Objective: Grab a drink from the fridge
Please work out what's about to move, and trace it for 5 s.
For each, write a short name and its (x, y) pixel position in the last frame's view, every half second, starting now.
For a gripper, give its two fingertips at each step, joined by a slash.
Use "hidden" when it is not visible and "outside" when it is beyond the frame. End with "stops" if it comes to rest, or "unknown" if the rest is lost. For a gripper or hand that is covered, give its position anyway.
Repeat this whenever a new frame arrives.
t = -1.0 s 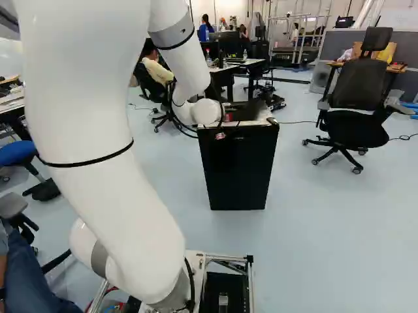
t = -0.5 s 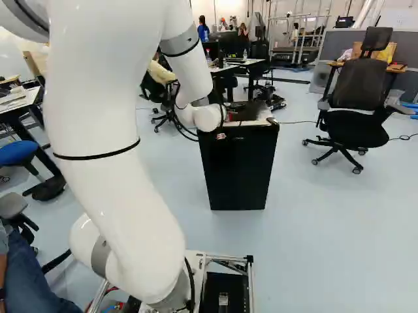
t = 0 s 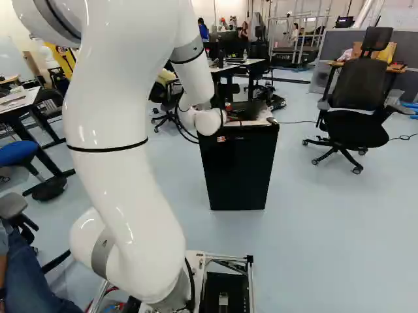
red soda can: (229, 112) (229, 112) (229, 112) (229, 112) (230, 110) (230, 104) (229, 103) (225, 105) (218, 108) (208, 116) (199, 127)
black robot gripper: (218, 112)/(240, 113) (219, 112)/(240, 113) (219, 111)/(240, 112) (221, 112)/(238, 113) (224, 110)/(236, 112) (224, 105)/(236, 107) (223, 105)/(234, 106) (219, 106)/(231, 107) (212, 110)/(224, 111) (202, 118)/(215, 119) (192, 128)/(206, 130)

